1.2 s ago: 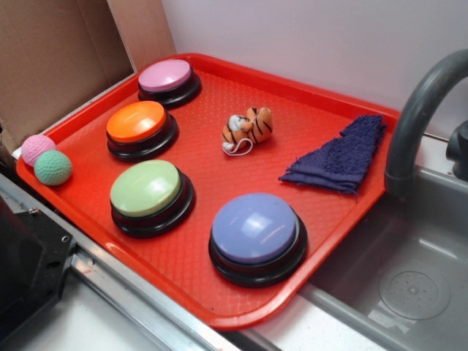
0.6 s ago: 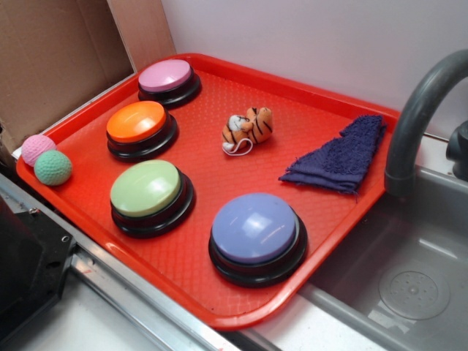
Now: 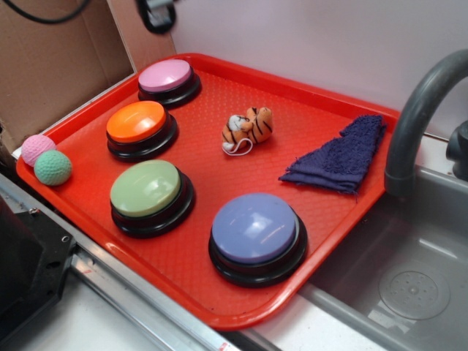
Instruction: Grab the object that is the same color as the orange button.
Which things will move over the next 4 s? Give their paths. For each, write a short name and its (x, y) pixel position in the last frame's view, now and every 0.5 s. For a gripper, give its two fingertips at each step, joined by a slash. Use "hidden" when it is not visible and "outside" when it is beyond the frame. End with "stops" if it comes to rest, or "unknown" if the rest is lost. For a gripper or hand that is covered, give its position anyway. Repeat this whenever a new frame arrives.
orange plush tiger: (248, 128) (248, 128) (248, 128) (248, 128) (248, 128) (247, 128) (239, 129) (207, 115) (154, 64)
robot's right gripper: (156, 11)/(170, 32) (205, 99)/(214, 124) (207, 118)/(219, 142) (211, 107)/(226, 131) (209, 96)/(225, 124) (233, 100)/(249, 126) (259, 125)/(272, 148) (232, 115)/(241, 129) (123, 22)/(141, 29)

